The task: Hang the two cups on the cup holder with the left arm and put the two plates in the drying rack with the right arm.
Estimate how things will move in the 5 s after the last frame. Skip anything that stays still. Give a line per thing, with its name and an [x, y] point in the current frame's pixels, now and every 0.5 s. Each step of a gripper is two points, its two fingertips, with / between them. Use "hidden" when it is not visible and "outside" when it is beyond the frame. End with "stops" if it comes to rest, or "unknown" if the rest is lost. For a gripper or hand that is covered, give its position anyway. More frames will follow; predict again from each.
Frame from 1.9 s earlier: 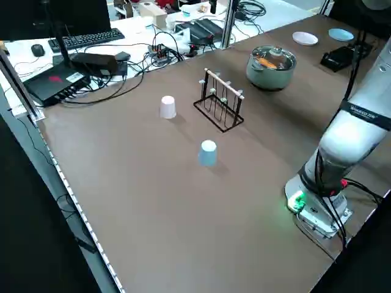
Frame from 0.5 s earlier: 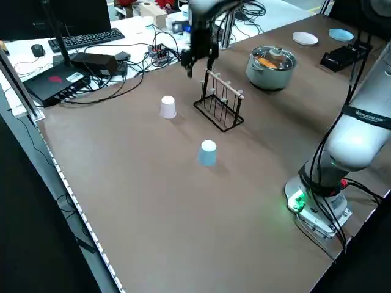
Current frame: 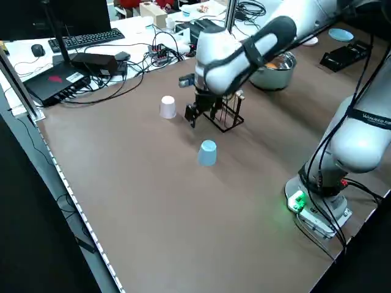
blue cup: [208, 153] [208, 153] [208, 153] [208, 153] [208, 153] [203, 138] [197, 121] [194, 105] [204, 95] [214, 85] [218, 79]
blue plate: [341, 35] [341, 35] [341, 35] [341, 35] [341, 35] [341, 35] [341, 35] [341, 33] [342, 26] [343, 18] [347, 17]
left gripper: [193, 127]/[213, 118] [195, 136]/[214, 127] [196, 145]/[215, 136] [197, 154]/[216, 144] [198, 159]/[217, 149] [195, 143]/[212, 134] [190, 125]/[206, 117] [188, 109]/[203, 101] [198, 99]/[212, 92] [208, 89]/[222, 83] [213, 83]/[226, 77]

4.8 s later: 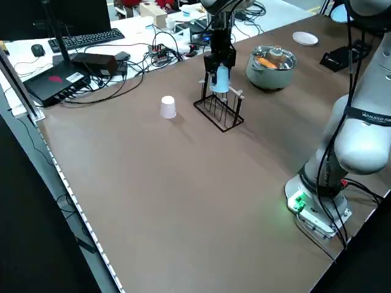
blue cup: [220, 79] [216, 80] [212, 81] [212, 83] [211, 85] [211, 87] [210, 92] [210, 97] stops
blue plate: [343, 13] [351, 22] [359, 31] [360, 34] [359, 37] [358, 40] [358, 41] [359, 42] hidden hidden [365, 43]
left gripper: [214, 83]/[227, 77] [211, 84]/[223, 77] [208, 85]/[219, 77] [208, 87]/[217, 78] [208, 89]/[216, 80] [209, 91]/[215, 81] [207, 88]/[214, 78] [204, 85]/[213, 75] [187, 87]/[200, 80] [169, 89]/[187, 85] [161, 98]/[180, 94]

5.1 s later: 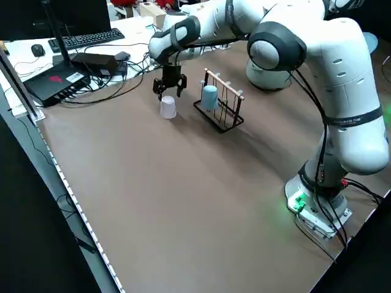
pale pink cup: [168, 107] [169, 107] [169, 107] [168, 104] [176, 85] [185, 72] [194, 68] [198, 67] [200, 70] [201, 73] [201, 77]
left gripper: [160, 100]/[178, 96] [161, 104]/[177, 100] [162, 107]/[177, 104] [161, 104]/[175, 100] [170, 86]/[182, 81] [180, 73]/[190, 66] [189, 69]/[197, 63] [194, 69]/[201, 62] [195, 72]/[202, 64] [196, 75]/[203, 67] [197, 78]/[203, 70]

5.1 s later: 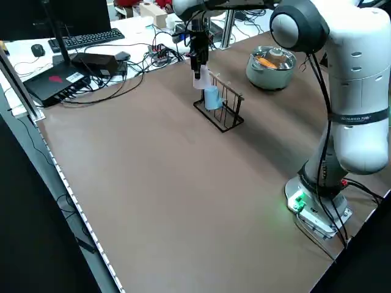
pale pink cup: [202, 77] [202, 79] [200, 78] [198, 76] [198, 76] [199, 77] [200, 79] [199, 81] [199, 83] stops
left gripper: [197, 79]/[203, 70] [196, 81]/[202, 72] [194, 80]/[201, 71] [193, 78]/[200, 69] [192, 78]/[200, 69] [193, 79]/[201, 70] [194, 80]/[201, 71] [194, 80]/[201, 71] [193, 79]/[201, 71] [192, 79]/[200, 71] [192, 71]/[203, 64]

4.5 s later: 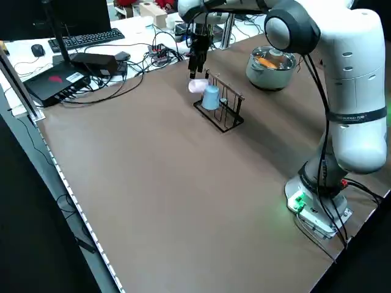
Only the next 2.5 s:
left gripper: [192, 79]/[200, 71] [192, 70]/[203, 63] [192, 62]/[205, 55] [191, 55]/[207, 49] outside outside

